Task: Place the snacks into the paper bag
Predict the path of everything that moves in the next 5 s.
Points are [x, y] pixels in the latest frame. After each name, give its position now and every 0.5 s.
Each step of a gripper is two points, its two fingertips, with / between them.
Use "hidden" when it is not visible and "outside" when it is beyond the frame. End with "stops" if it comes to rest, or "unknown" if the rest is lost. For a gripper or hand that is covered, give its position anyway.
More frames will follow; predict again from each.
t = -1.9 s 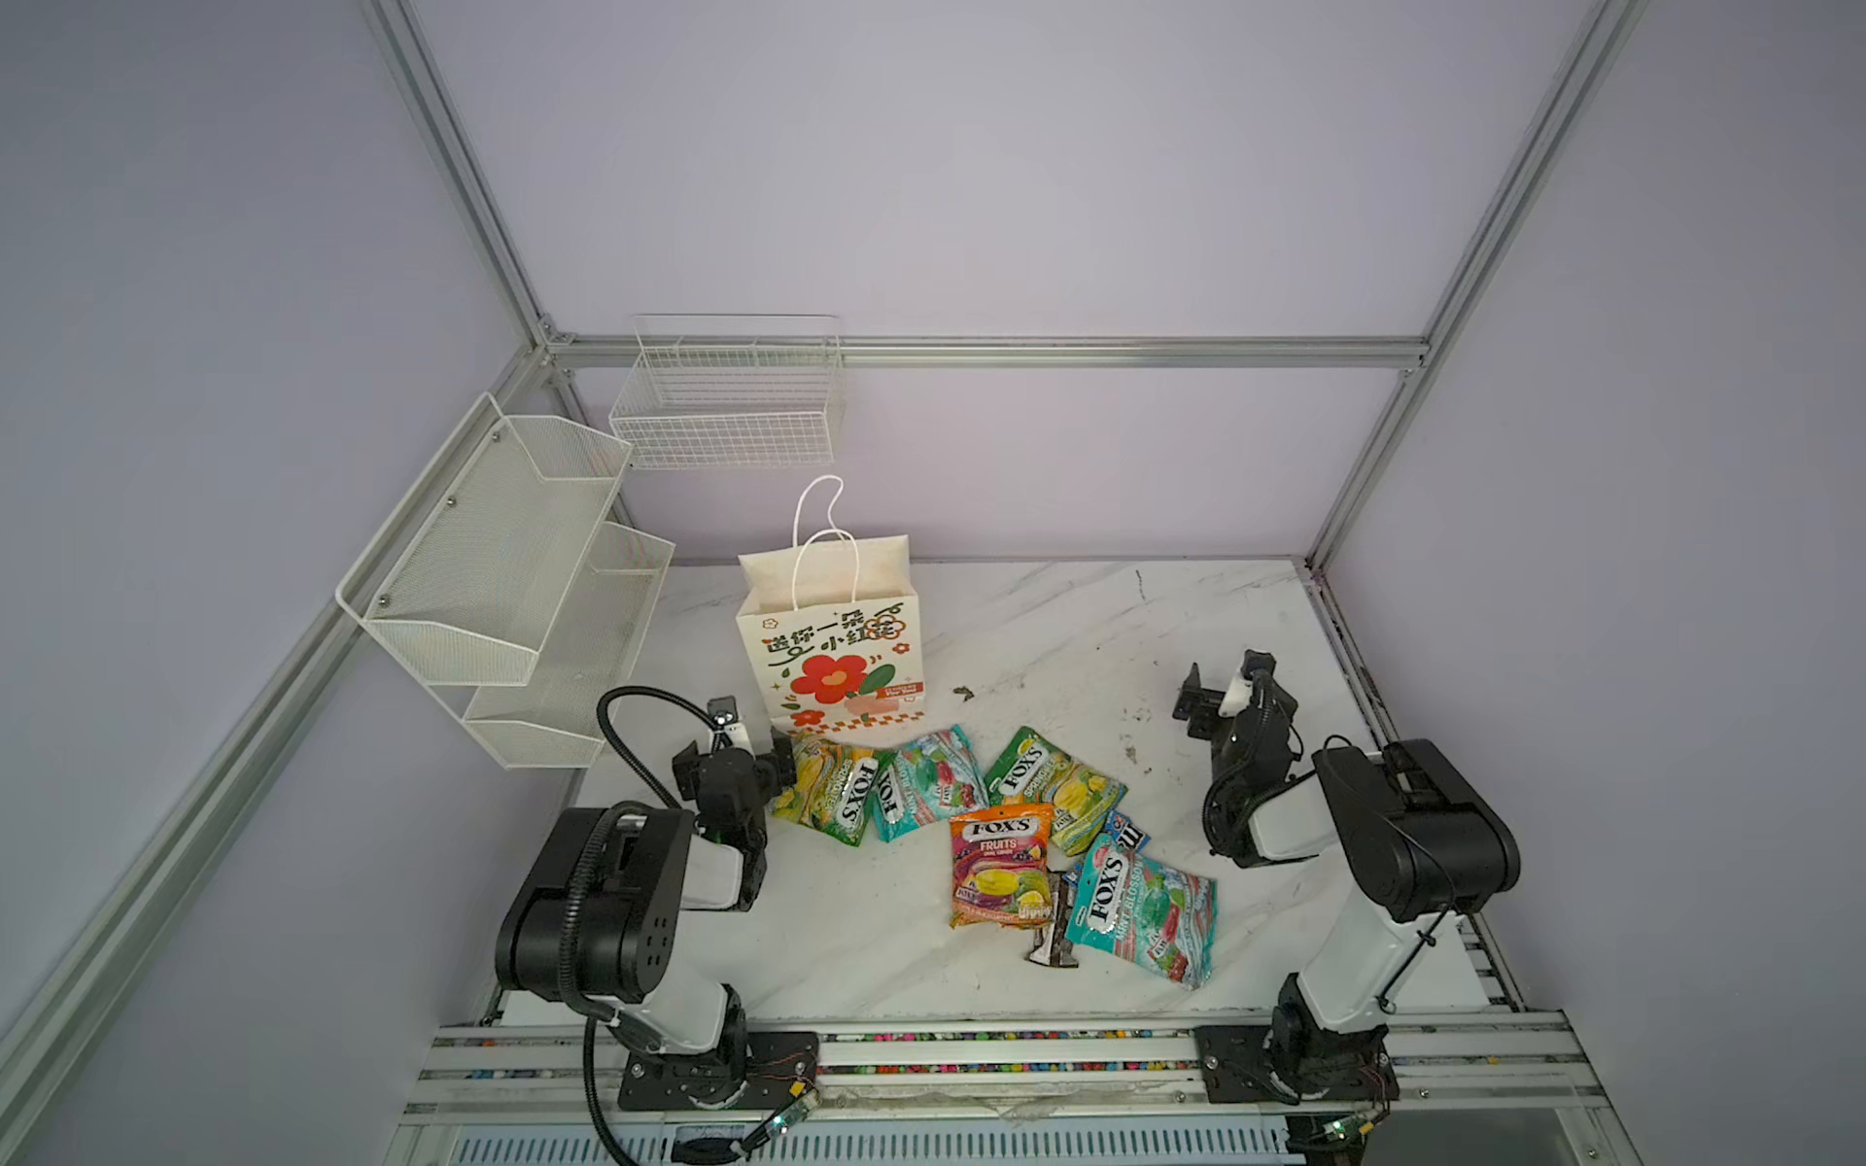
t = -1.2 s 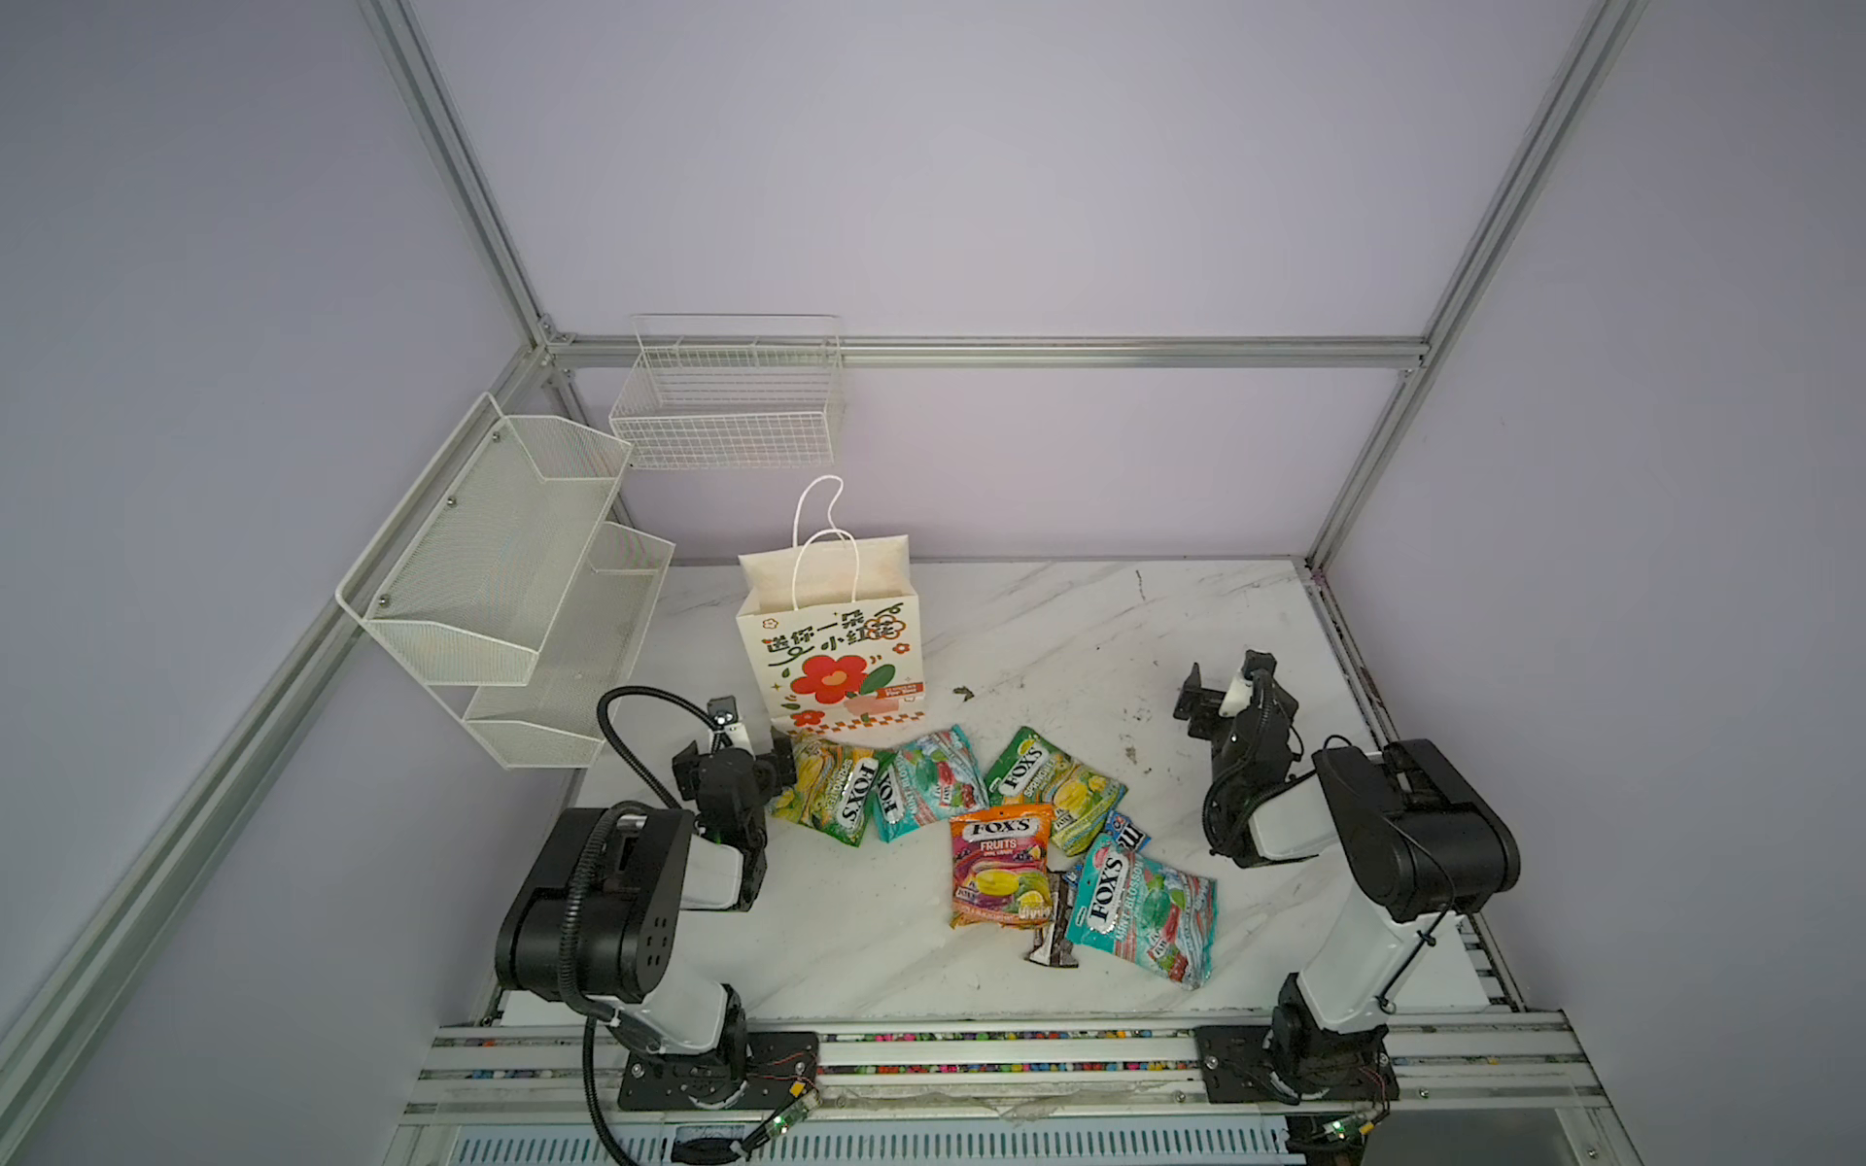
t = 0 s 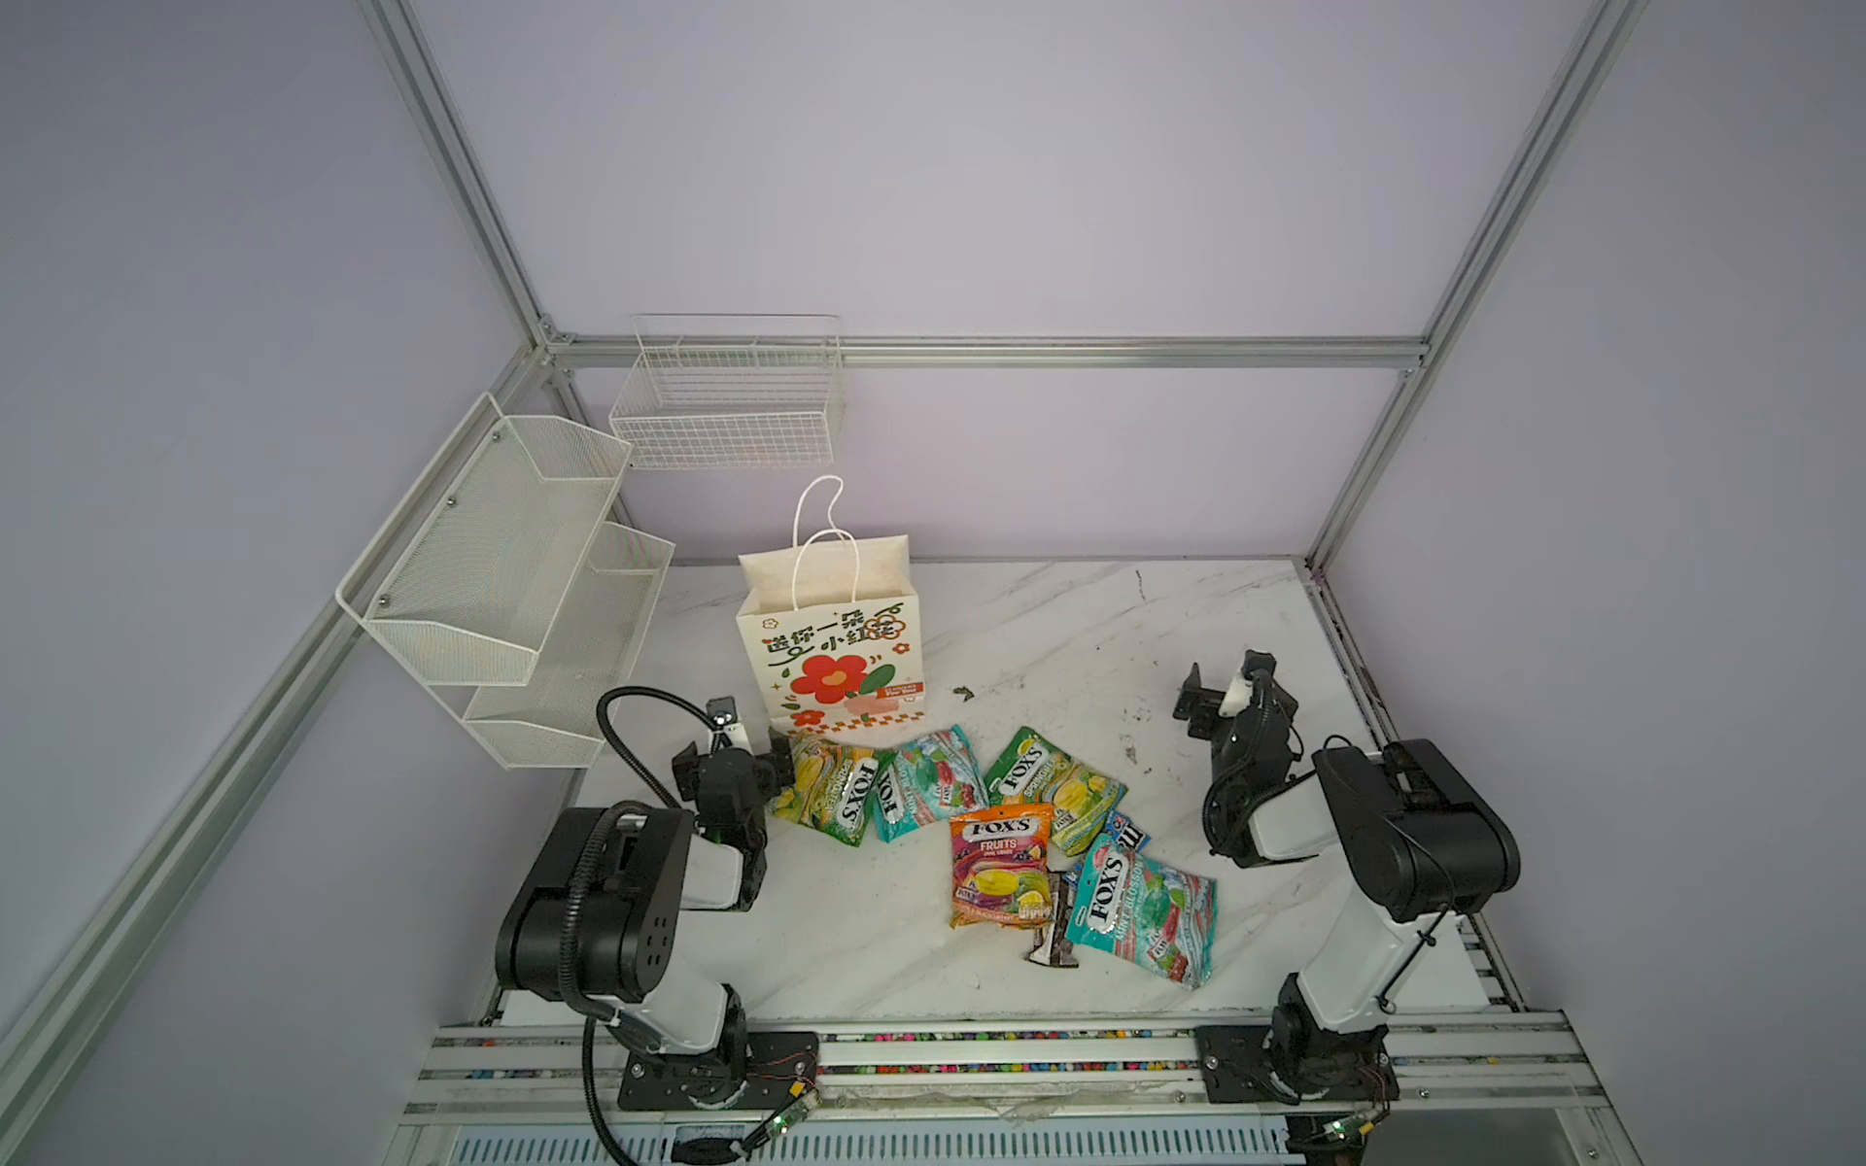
floral paper bag: [837, 641] [837, 641] [837, 641] [837, 641] [837, 641] [837, 641] [834, 641] [830, 641] [825, 641] [813, 640] [770, 633]
robot's left gripper: [697, 744]/[768, 732] [695, 730]/[767, 719] [718, 686]/[800, 676] [704, 561]/[800, 547] [694, 586]/[776, 568] [706, 581]/[775, 567] [726, 600]/[772, 592] [741, 580]/[753, 579] [727, 587]/[756, 585] [735, 586]/[737, 586] [695, 560]/[697, 560]
robot's right gripper: [1197, 667]/[1267, 679] [1198, 667]/[1268, 679] [1208, 659]/[1280, 674] [1233, 608]/[1296, 637] [1184, 596]/[1240, 614] [1166, 613]/[1211, 623] [1160, 622]/[1201, 631] [1156, 630]/[1195, 638] [1156, 630]/[1194, 638] [1153, 633]/[1189, 639] [1054, 657]/[1088, 653]

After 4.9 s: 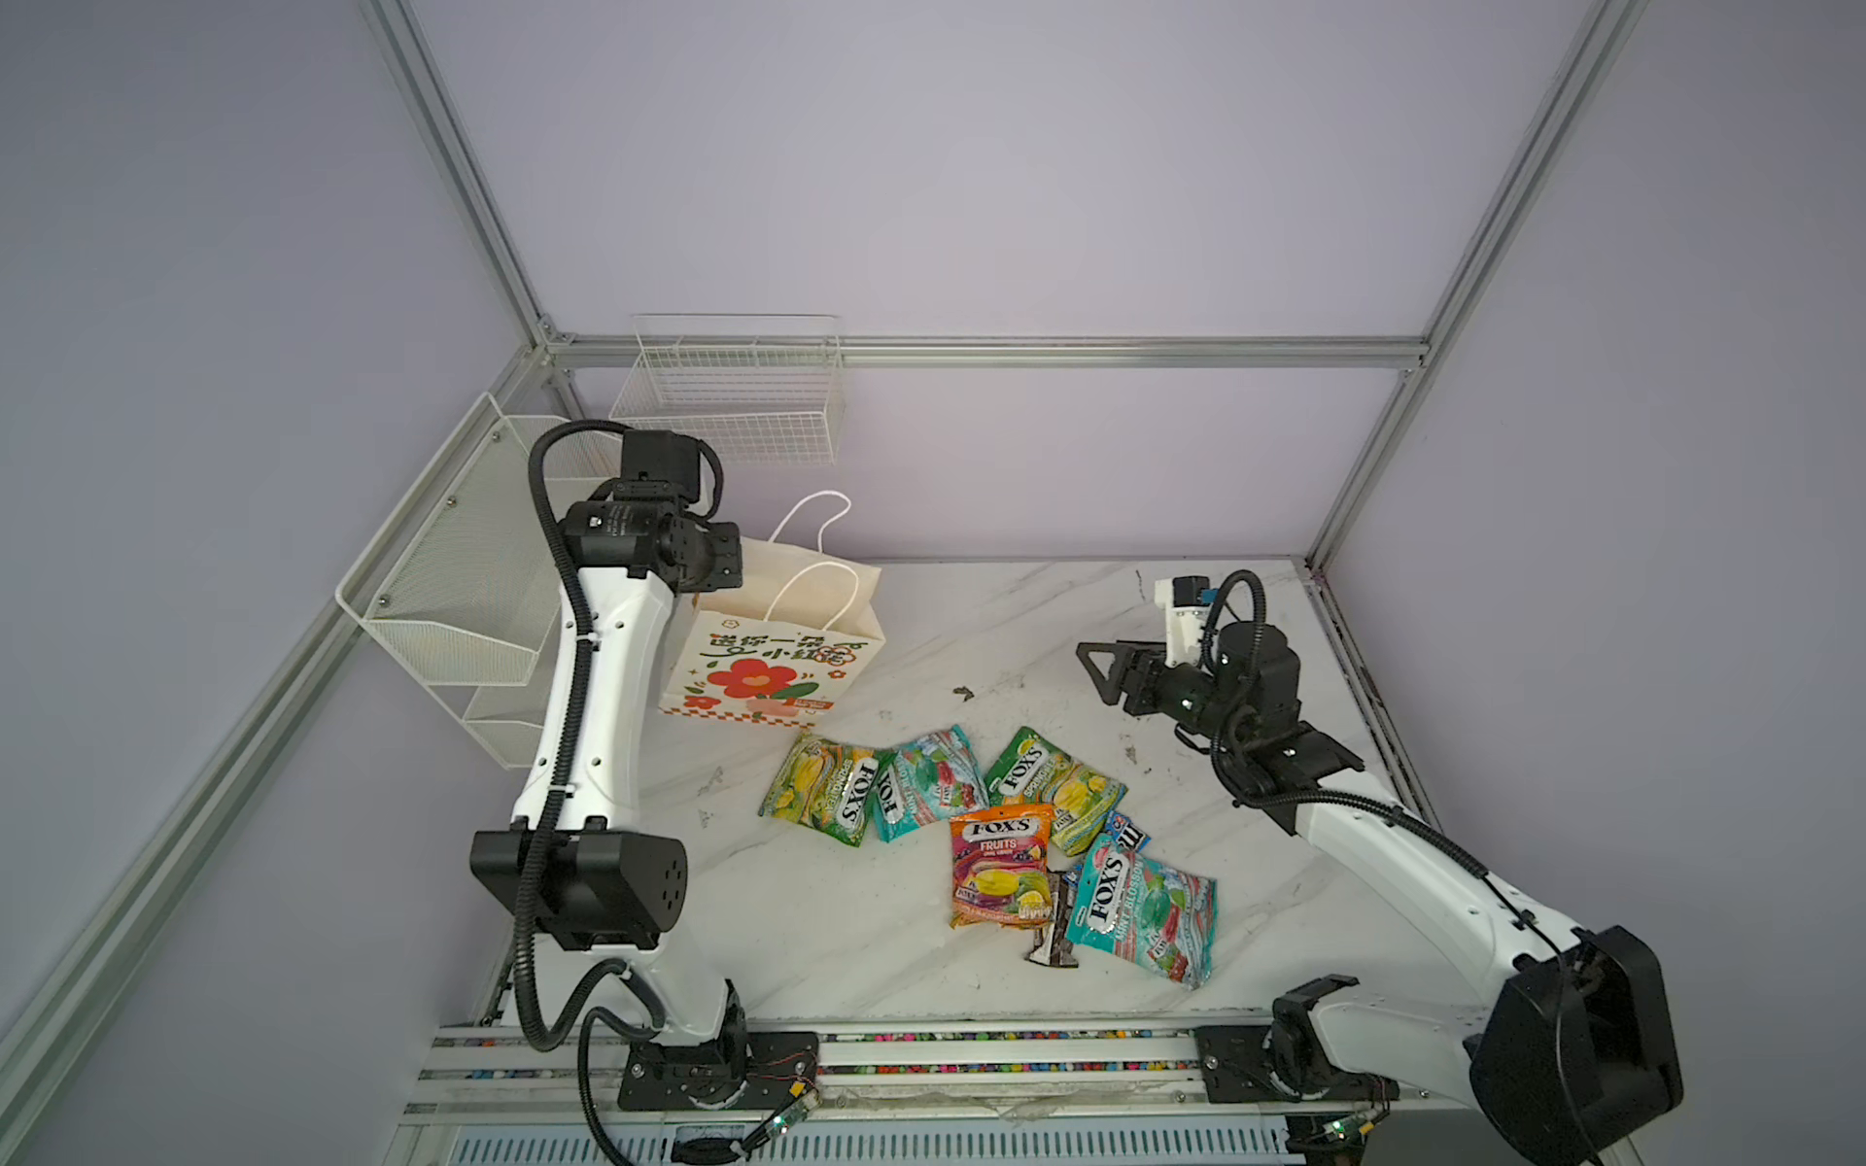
floral paper bag: [776, 633] [749, 635] [746, 650] [746, 653] [746, 653] [753, 655] [781, 654] [812, 670] [843, 691] [850, 700] [857, 711]
yellow-green Fox's candy bag: [825, 787] [825, 787] [825, 787] [825, 787] [820, 787] [847, 773] [920, 739] [984, 708] [1044, 679] [1037, 667] [1038, 656]
teal Fox's candy bag: [927, 781] [927, 781] [927, 781] [927, 781] [927, 781] [953, 777] [990, 761] stops
yellow-green Fox's candy bag: [1055, 790] [1055, 790] [1055, 790] [1055, 790] [1055, 790] [1062, 790] [1085, 785] stops
robot's left gripper: [704, 565]/[706, 565] [673, 556]/[675, 556] [677, 574]/[679, 574] [679, 579]/[681, 579] [680, 578]/[682, 578] [685, 577]/[687, 577] [716, 577]/[718, 577] [759, 591]/[761, 591] [793, 607]/[795, 607] [802, 623]/[804, 624] [807, 628]/[809, 629]
robot's right gripper: [1078, 649]/[1113, 648] [976, 717]/[1010, 709] [901, 777]/[932, 772] [863, 789]/[895, 788] [845, 788]/[872, 789] [887, 775]/[889, 775] [968, 738]/[970, 738] [992, 694]/[994, 695] [1038, 665]/[1041, 665] [1030, 661]/[1033, 660] [1048, 653]/[1050, 651]

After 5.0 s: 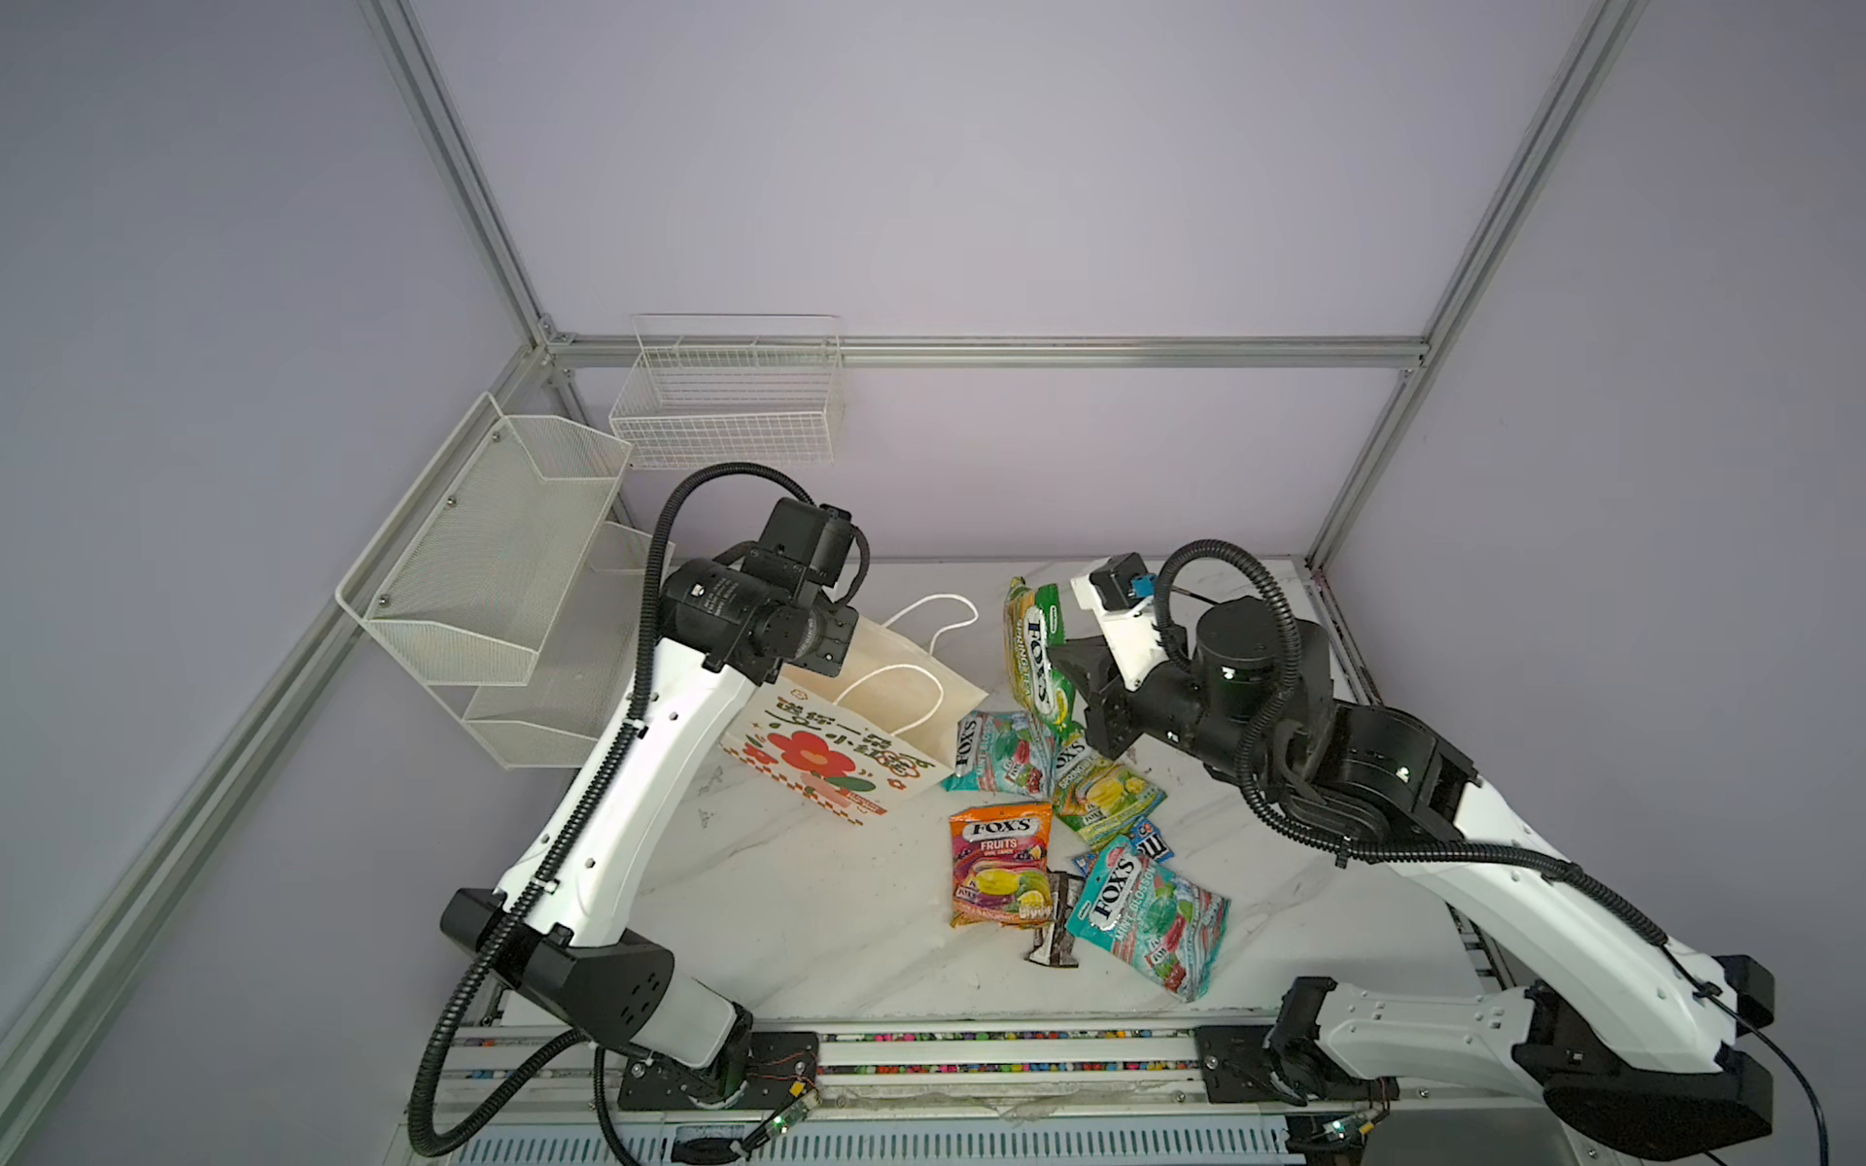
yellow-green Fox's candy bag: [1038, 656] [1006, 670] [982, 677] [960, 682] [937, 687] [929, 695] [924, 703] [921, 706] [920, 700] [919, 693] [912, 708]
robot's right gripper: [1048, 653]/[1050, 651] [1029, 674]/[1031, 670] [984, 684]/[985, 680] [959, 688]/[960, 685] [959, 683]/[960, 679] [959, 676]/[961, 673] [937, 675]/[938, 672] [951, 639]/[953, 636] [961, 628]/[964, 625] [953, 648]/[955, 645] [932, 666]/[953, 641]

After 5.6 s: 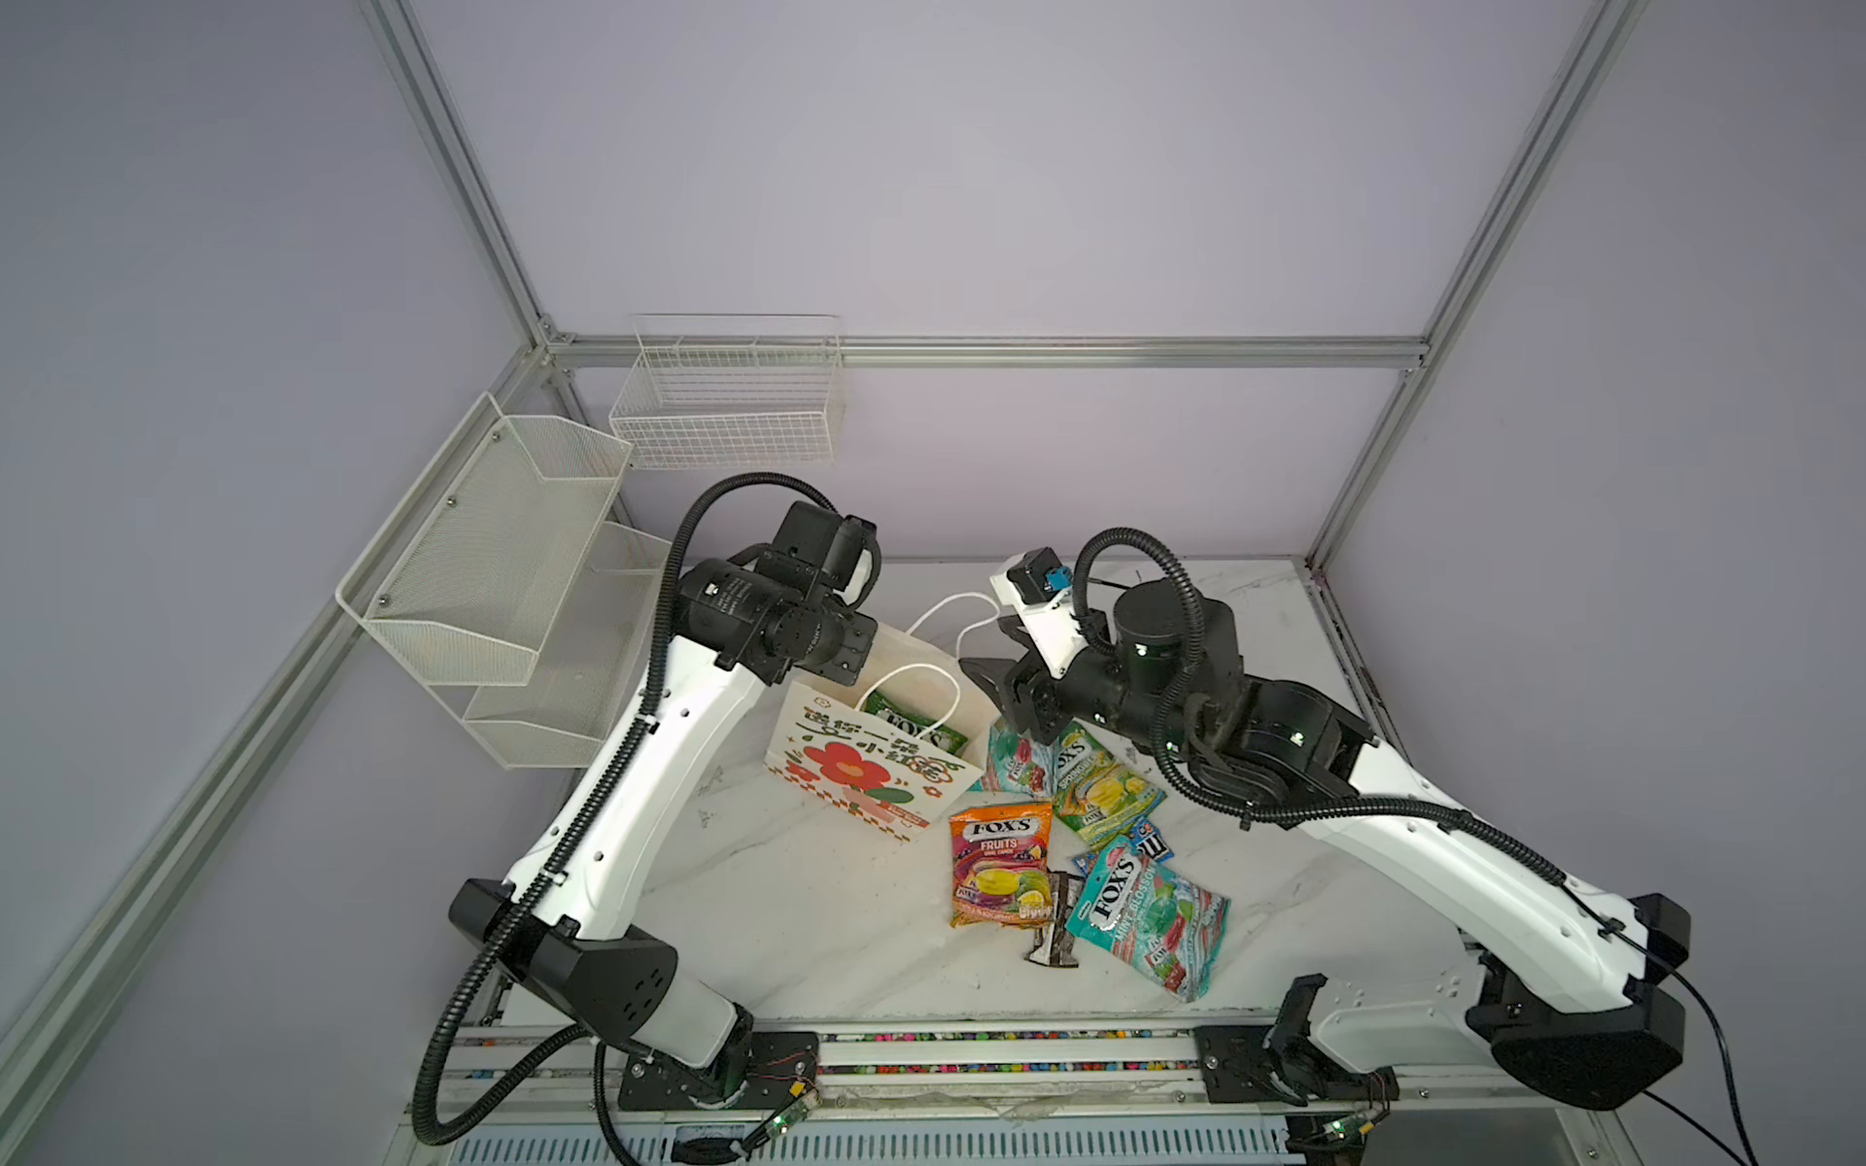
floral paper bag: [881, 726] [880, 727] [878, 728] [857, 745] [849, 746] [848, 746] [846, 746] [845, 746] stops
yellow-green Fox's candy bag: [898, 743] [897, 743] [896, 743] [874, 772] [869, 775] [869, 775] [869, 775] [869, 775] [868, 775] [864, 773] [851, 764]
robot's left gripper: [834, 639]/[836, 640] [835, 640]/[837, 640] [836, 643]/[838, 643] [824, 647]/[841, 654] [770, 640]/[824, 660] [701, 686]/[763, 693] [728, 681]/[787, 685] [737, 683]/[783, 687] [751, 686]/[764, 687] [752, 685]/[754, 685] [746, 676]/[748, 676]
robot's right gripper: [960, 666]/[998, 627] [973, 655]/[1026, 615] [953, 648]/[995, 615] [938, 644]/[971, 616] [956, 643]/[990, 614] [972, 646]/[1008, 617] [977, 647]/[1013, 618] [979, 647]/[1015, 618] [979, 647]/[1015, 618] [982, 657]/[1018, 628] [990, 678]/[1032, 648]

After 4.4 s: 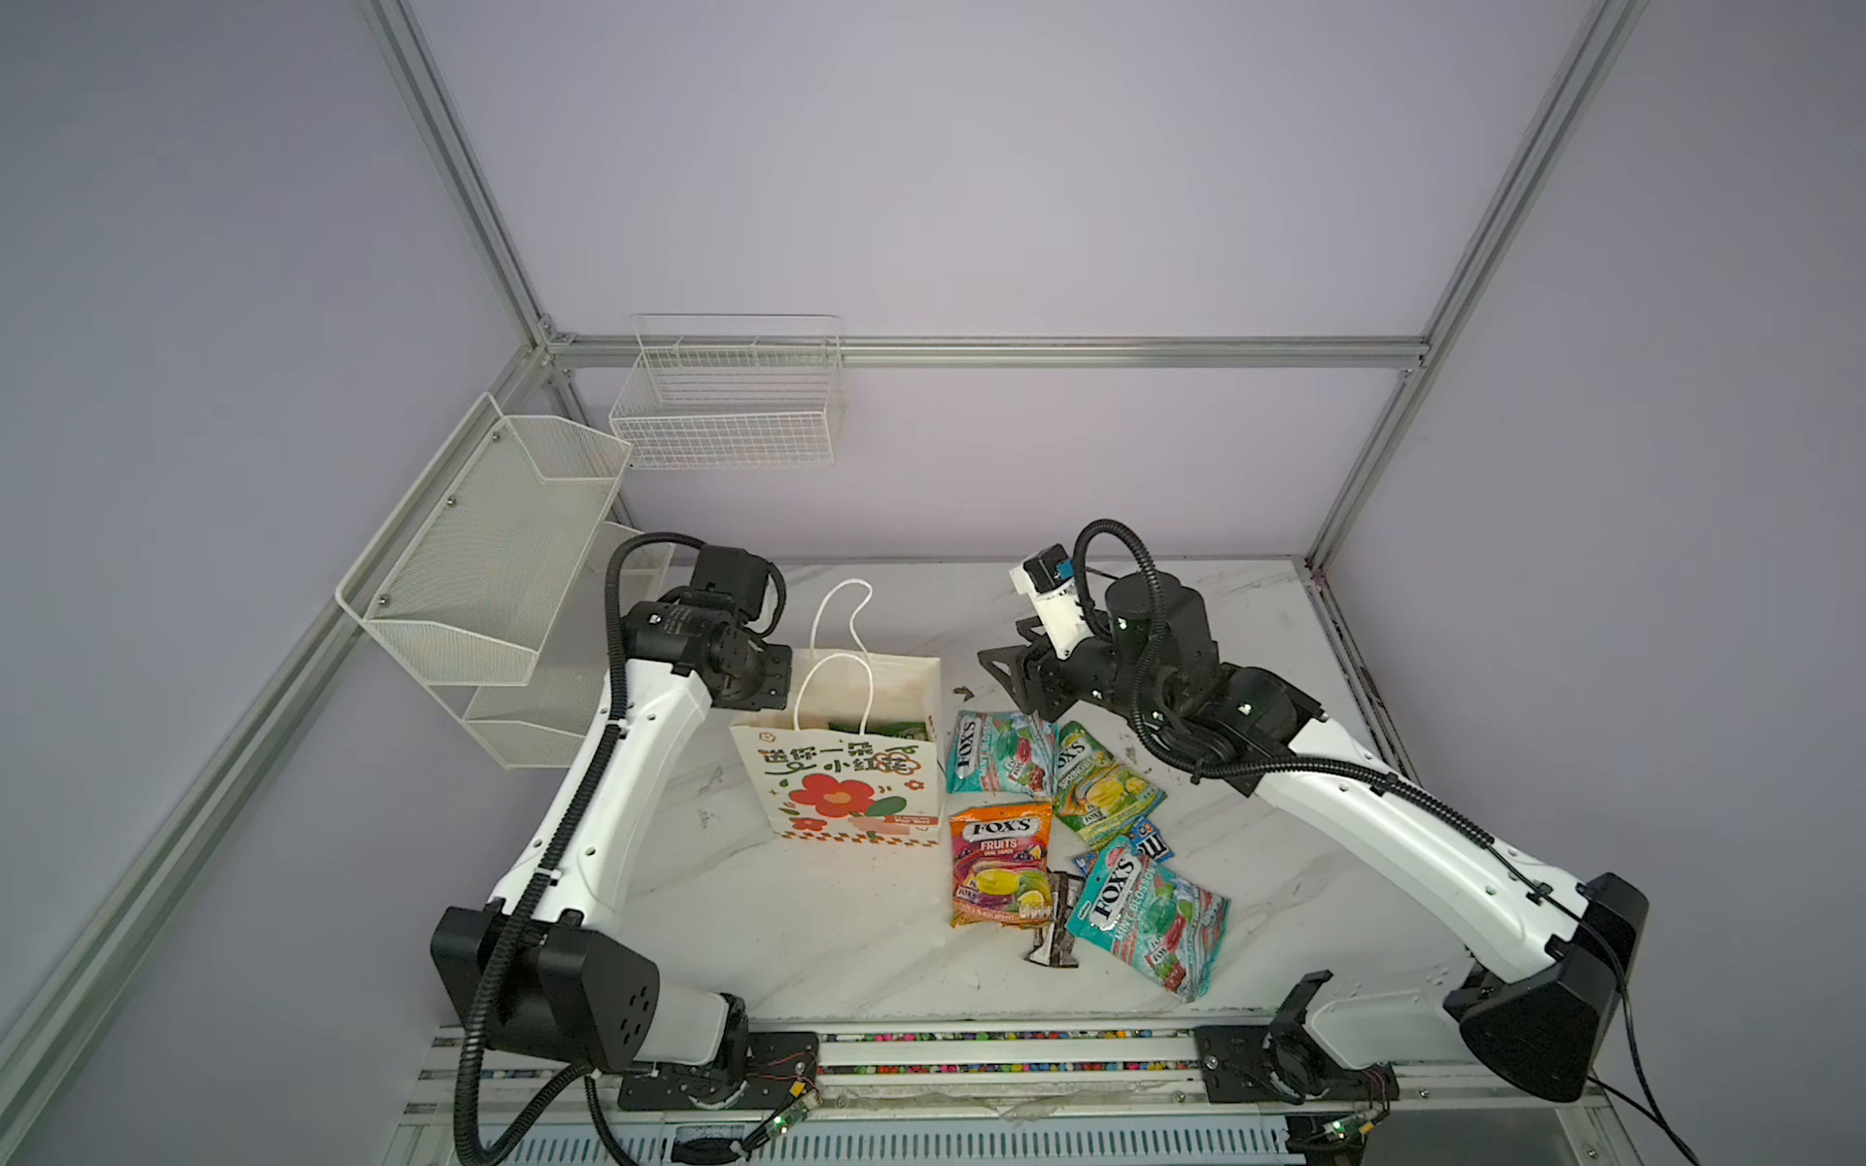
robot's left gripper: [754, 686]/[756, 686] [745, 684]/[747, 684] [753, 665]/[756, 665] [762, 660]/[764, 660] [780, 659]/[781, 659] [784, 651]/[786, 651] [793, 649]/[795, 649] stops
robot's right gripper: [980, 657]/[1016, 629] [991, 665]/[1028, 637] [998, 712]/[1058, 677] [1026, 734]/[1089, 716] [1017, 753]/[1077, 739] [1019, 768]/[1077, 755] [1024, 790]/[1078, 780] [1024, 818]/[1076, 810] [1012, 831]/[1060, 824] [1011, 845]/[1057, 840] [1006, 843]/[1039, 841]

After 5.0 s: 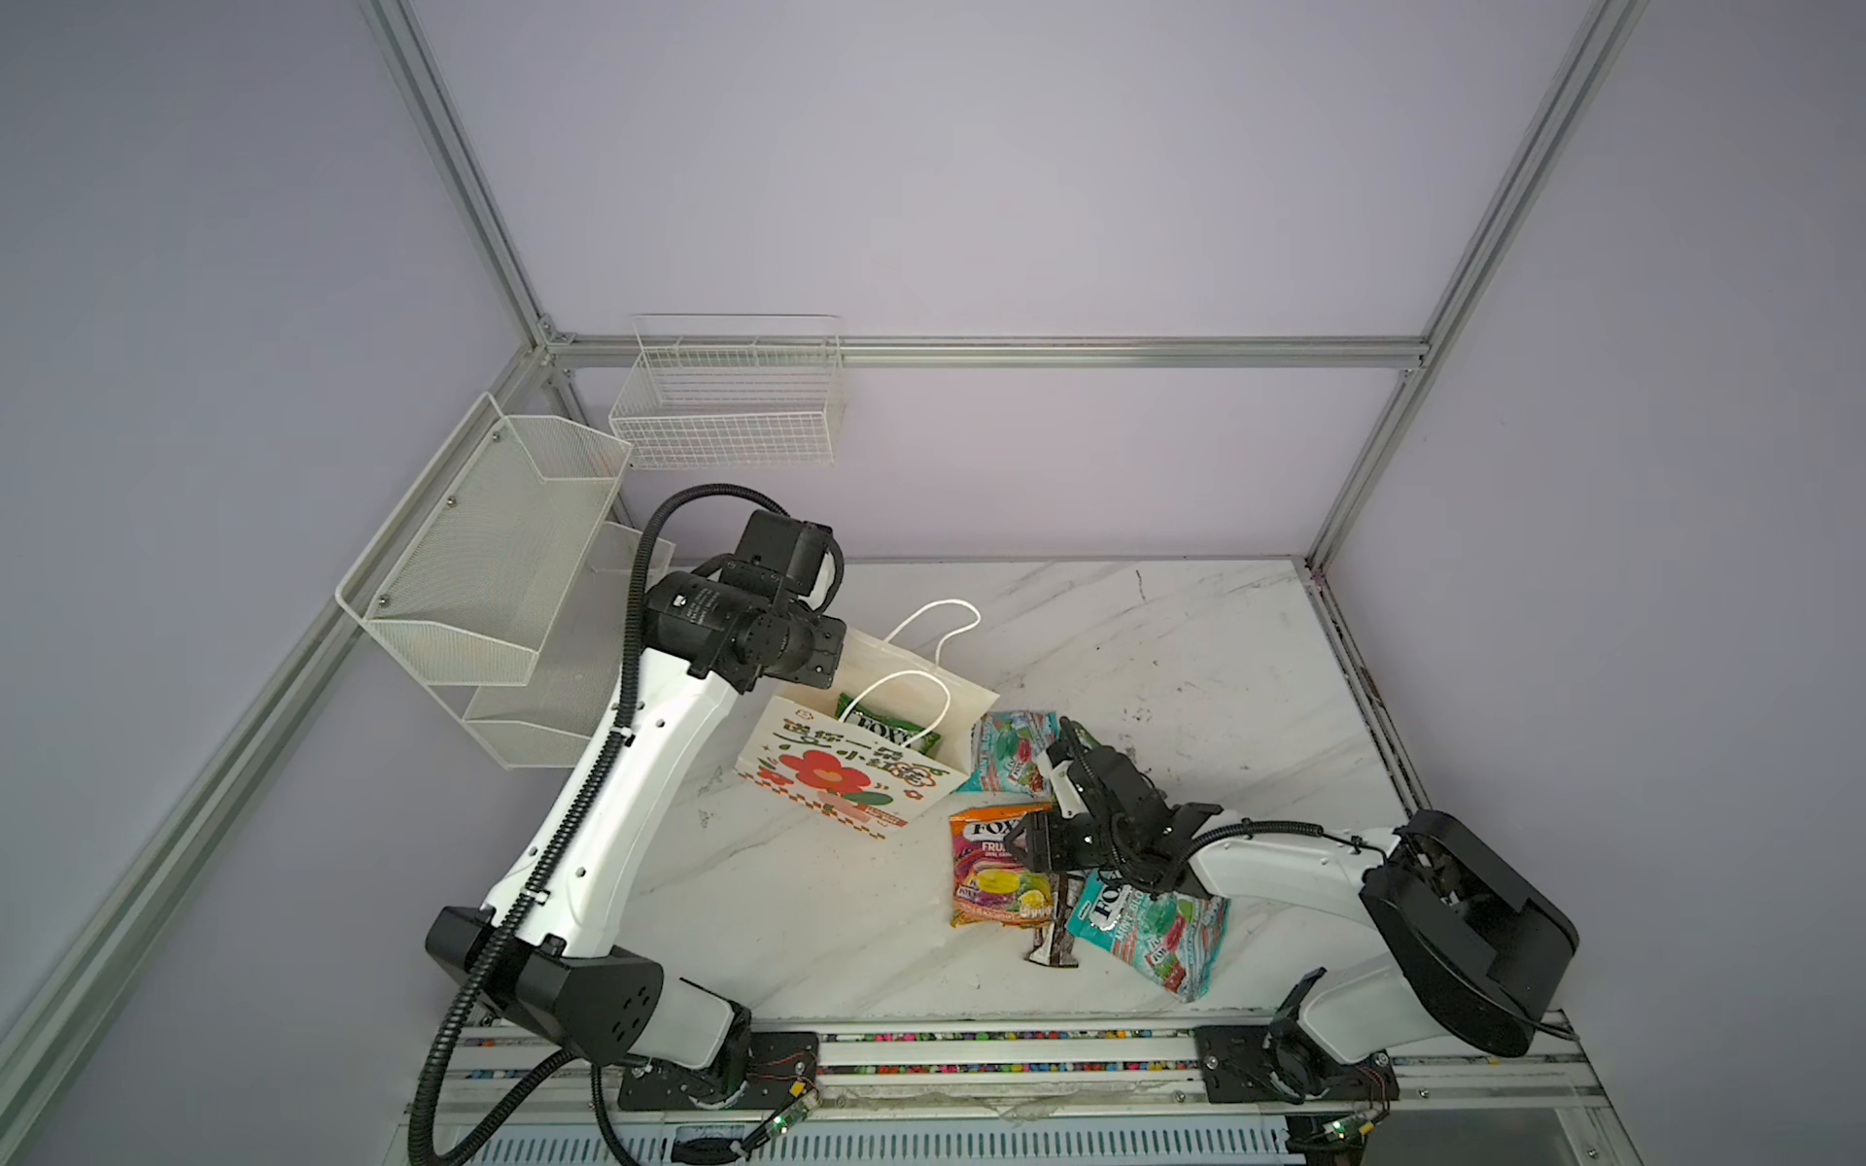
orange Fox's candy bag: [1000, 866] [997, 866] [1005, 863] [1020, 832] [1037, 796] [1061, 750] [1069, 703] [1054, 676] [1026, 667] [993, 672] [961, 688]
robot's right gripper: [1006, 844]/[1038, 841] [1010, 837]/[1023, 835] [1014, 829]/[1016, 828] [1021, 805]/[1023, 804] [1039, 775]/[1041, 774] [1081, 729]/[1083, 728] [1105, 675]/[1107, 673] [1074, 654]/[1076, 652] [1051, 641]/[1052, 639] [1015, 643]/[1017, 642] [969, 667]/[971, 664]

